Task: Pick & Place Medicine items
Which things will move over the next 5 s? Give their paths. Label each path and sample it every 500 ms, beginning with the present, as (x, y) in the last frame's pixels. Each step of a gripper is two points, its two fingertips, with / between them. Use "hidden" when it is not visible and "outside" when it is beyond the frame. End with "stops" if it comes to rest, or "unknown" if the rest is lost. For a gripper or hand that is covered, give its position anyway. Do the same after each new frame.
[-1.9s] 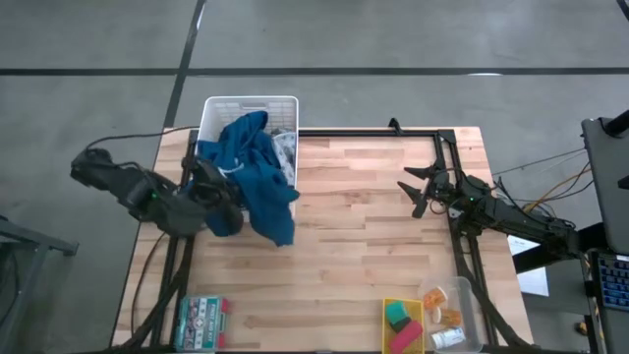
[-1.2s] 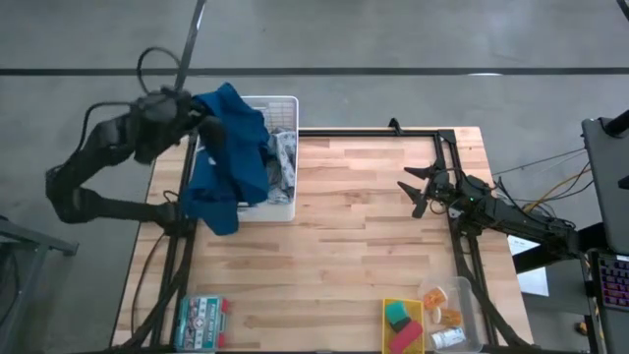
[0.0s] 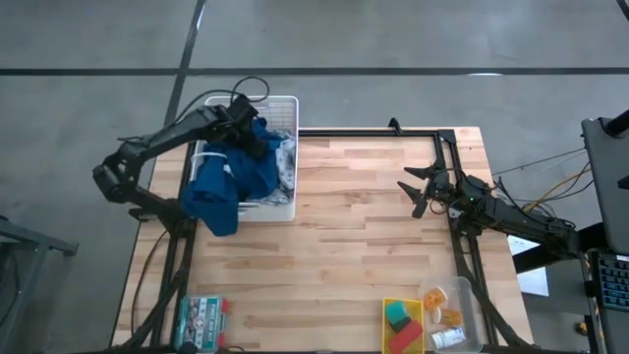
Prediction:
robot's left gripper: (246, 144)/(246, 144) (244, 145)/(248, 147) (239, 134)/(254, 139) (224, 113)/(241, 121) (226, 129)/(245, 134) (229, 147)/(248, 154) (238, 165)/(257, 176) (239, 203)/(258, 214) (232, 231)/(253, 237) (225, 234)/(246, 235) (221, 227)/(241, 225)

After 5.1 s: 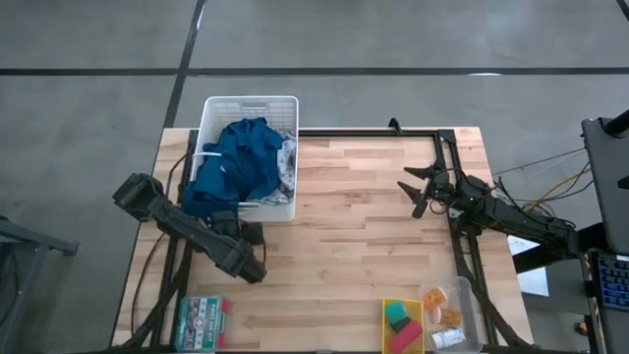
blue garment with white drawstring: (233, 172) (233, 171) (233, 171) (233, 171) (233, 170) (234, 168) (237, 165) (241, 164) (240, 160) (237, 158) (231, 152)
robot's left gripper: (221, 226)/(241, 223) (221, 219)/(241, 217) (224, 221)/(234, 220) (227, 221)/(229, 221) (229, 229)/(229, 229) (228, 235)/(228, 235) (243, 215)/(243, 215) (245, 170)/(245, 170) (234, 138)/(234, 138) (218, 114)/(218, 114) (193, 92)/(193, 92)

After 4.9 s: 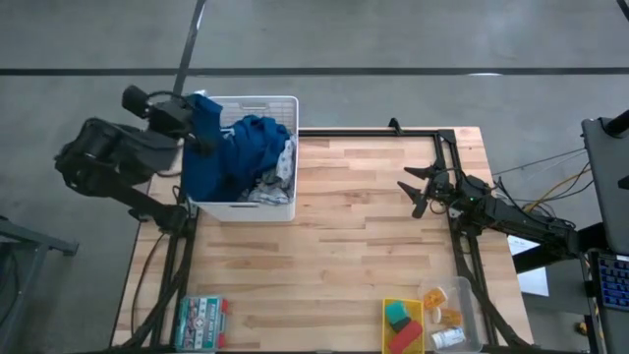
blue garment with white drawstring: (231, 152) (232, 150) (236, 151) (240, 157) stops
robot's left gripper: (195, 94)/(195, 94) (197, 83)/(197, 83) (245, 81)/(245, 81) (266, 108)/(266, 108) (267, 129)/(267, 129) (265, 127)/(267, 128) (254, 117)/(268, 127) (247, 112)/(265, 124) (253, 128)/(266, 148) (265, 193)/(265, 220) (254, 279)/(241, 305)

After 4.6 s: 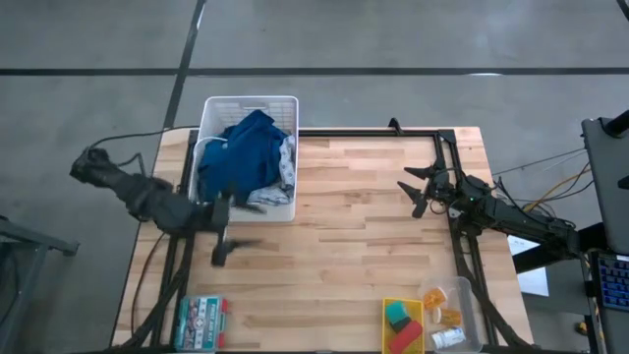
robot's left gripper: (267, 211)/(264, 239) (251, 292)/(236, 316) (236, 296)/(221, 314) (225, 280)/(210, 299) (220, 268)/(206, 287) (222, 261)/(209, 280) (228, 254)/(216, 274) (219, 269)/(204, 287) stops

